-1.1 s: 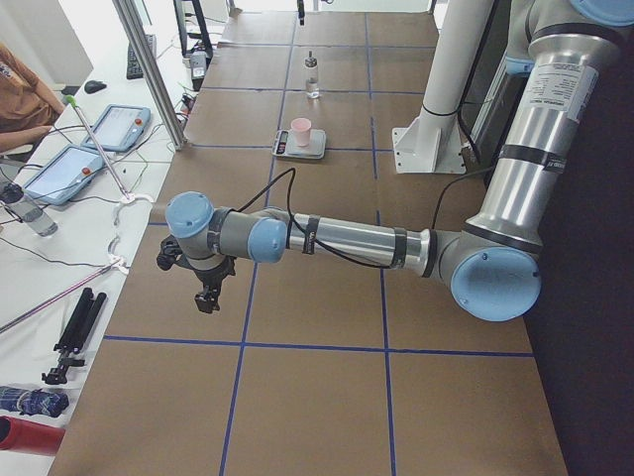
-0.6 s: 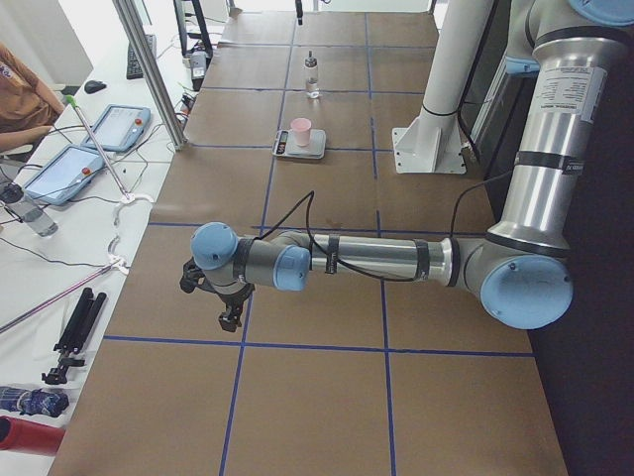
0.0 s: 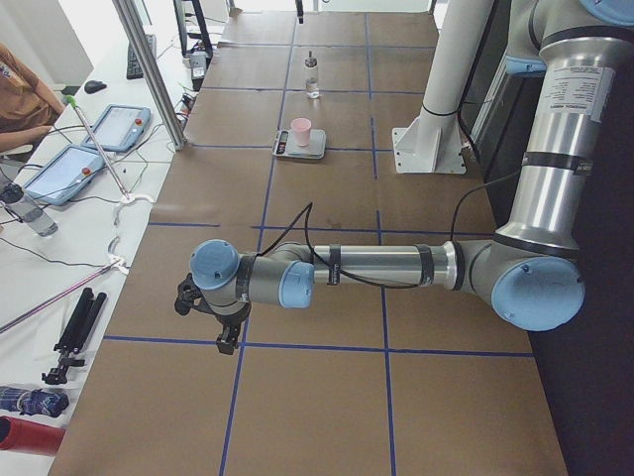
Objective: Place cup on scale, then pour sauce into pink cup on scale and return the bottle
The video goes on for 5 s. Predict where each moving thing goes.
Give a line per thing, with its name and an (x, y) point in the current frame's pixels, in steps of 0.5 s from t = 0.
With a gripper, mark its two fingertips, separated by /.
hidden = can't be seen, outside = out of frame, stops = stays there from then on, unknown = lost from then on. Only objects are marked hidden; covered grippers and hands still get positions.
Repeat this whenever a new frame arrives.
robot's left gripper: (235, 346)/(247, 311) (244, 348)/(255, 313) (253, 345)/(263, 309) stops

